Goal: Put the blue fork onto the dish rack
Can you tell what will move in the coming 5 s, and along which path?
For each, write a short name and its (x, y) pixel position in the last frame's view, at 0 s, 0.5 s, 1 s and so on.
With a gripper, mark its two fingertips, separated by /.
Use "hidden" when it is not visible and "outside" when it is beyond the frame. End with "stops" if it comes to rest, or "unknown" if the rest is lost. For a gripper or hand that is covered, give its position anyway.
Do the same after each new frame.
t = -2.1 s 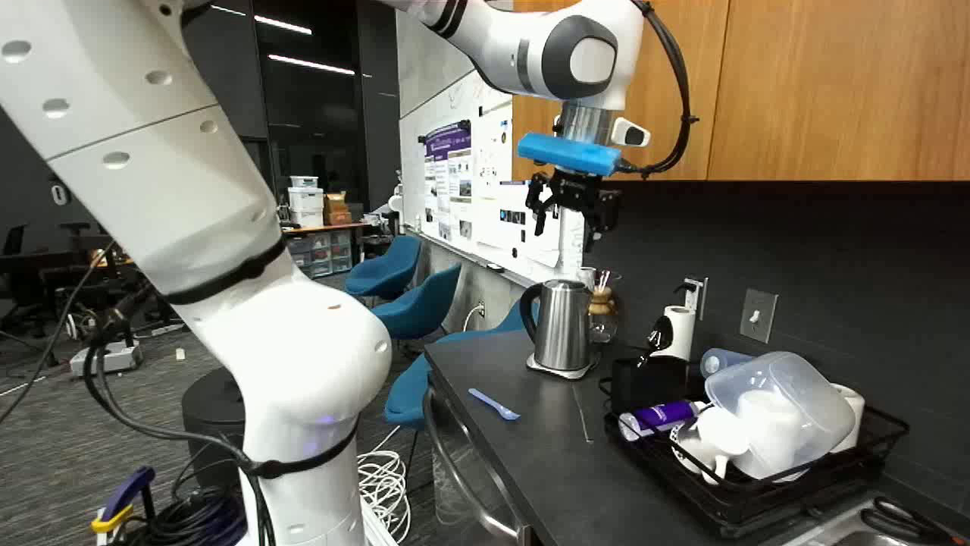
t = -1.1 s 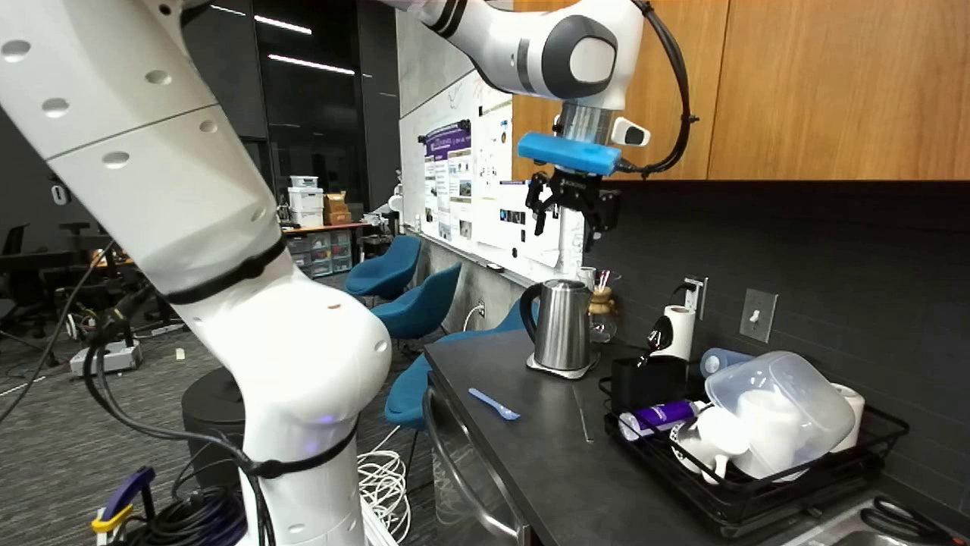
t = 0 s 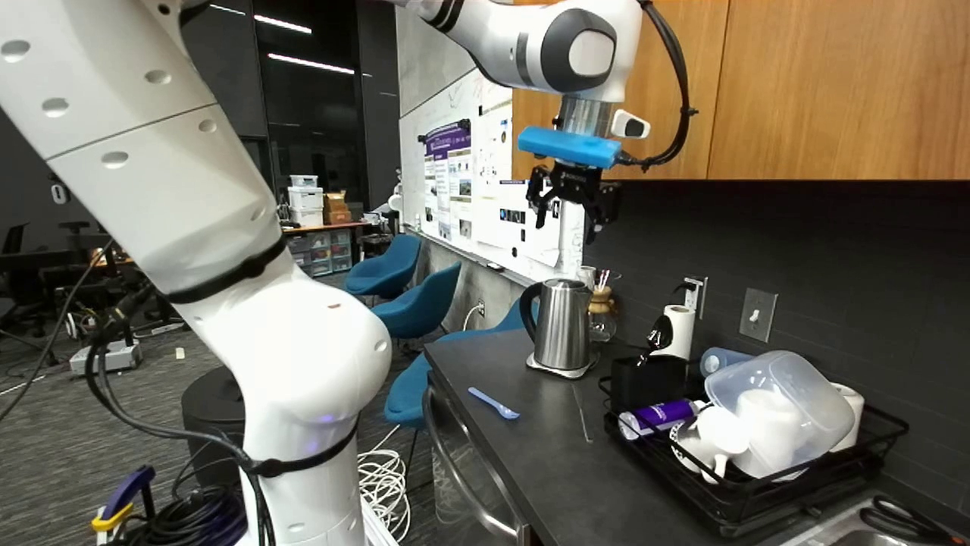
gripper: (587, 245)/(541, 231) (576, 115)/(527, 115) (536, 128)/(490, 125) (530, 197)/(487, 190) (564, 275)/(521, 263) (577, 300)/(535, 285) (568, 303)/(529, 288) (568, 303)/(528, 288) (558, 332)/(518, 318) (522, 409)/(485, 393) (526, 426)/(488, 413)

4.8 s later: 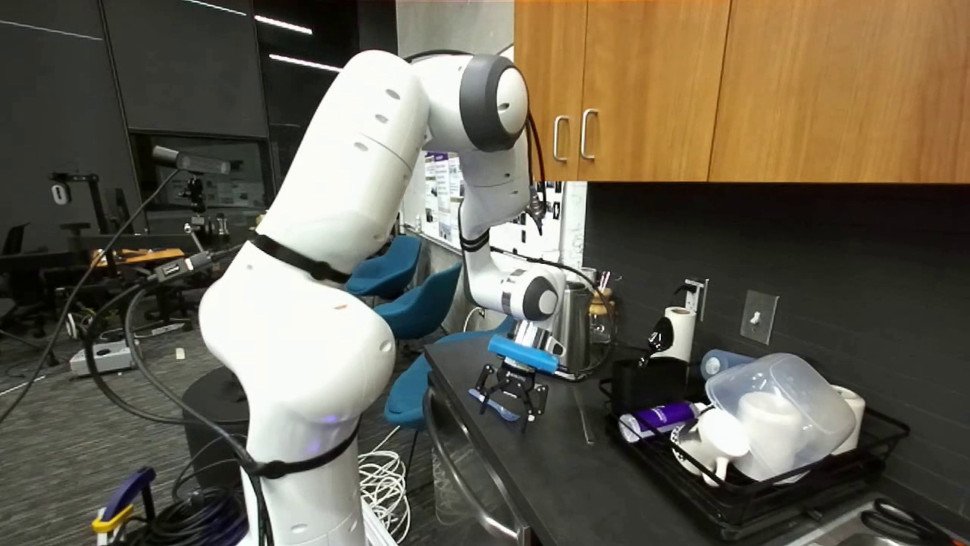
blue plastic fork: (494, 403) (494, 403) (494, 403) (494, 403) (494, 403) (502, 402) (514, 403) (523, 401) (540, 394) (561, 384) (577, 370)
gripper: (521, 429)/(483, 414) (530, 419)/(492, 408) (520, 415)/(483, 405) (523, 419)/(485, 410) (528, 421)/(490, 413) (525, 421)/(502, 417) (523, 421)/(519, 421) (525, 419)/(521, 419) (541, 412)/(538, 411) (560, 407)/(557, 406) (585, 366)/(582, 365)

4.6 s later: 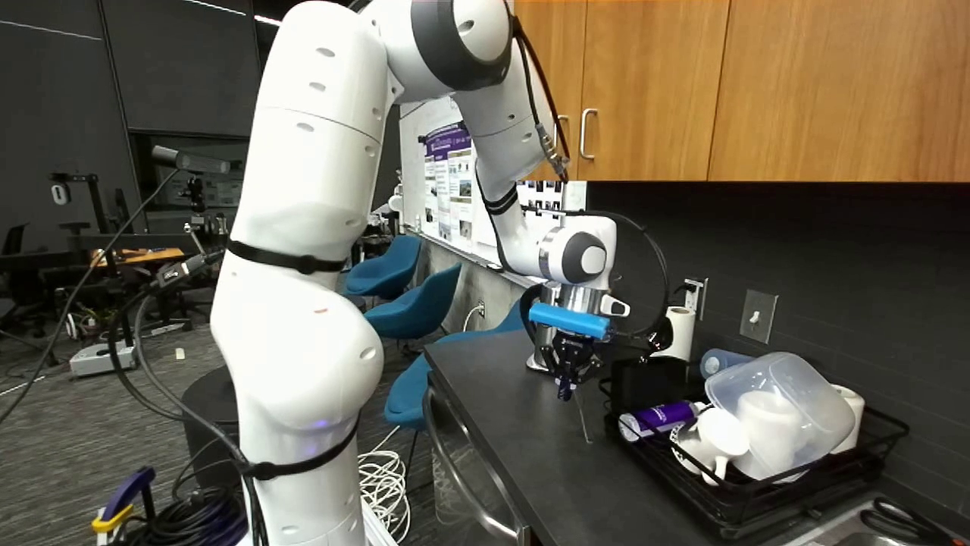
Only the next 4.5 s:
blue plastic fork: (565, 382) (580, 367) (594, 351) (597, 371) (608, 381) (611, 382) (619, 385) (637, 399) (644, 405) (644, 405)
gripper: (565, 401)/(561, 400) (590, 359)/(586, 358) (597, 362)/(593, 361) (598, 389)/(595, 387) (609, 396)/(605, 395) (606, 395)/(603, 393) (620, 396)/(617, 394) (616, 399)/(603, 389) (615, 397)/(583, 375) (577, 393)/(538, 376)

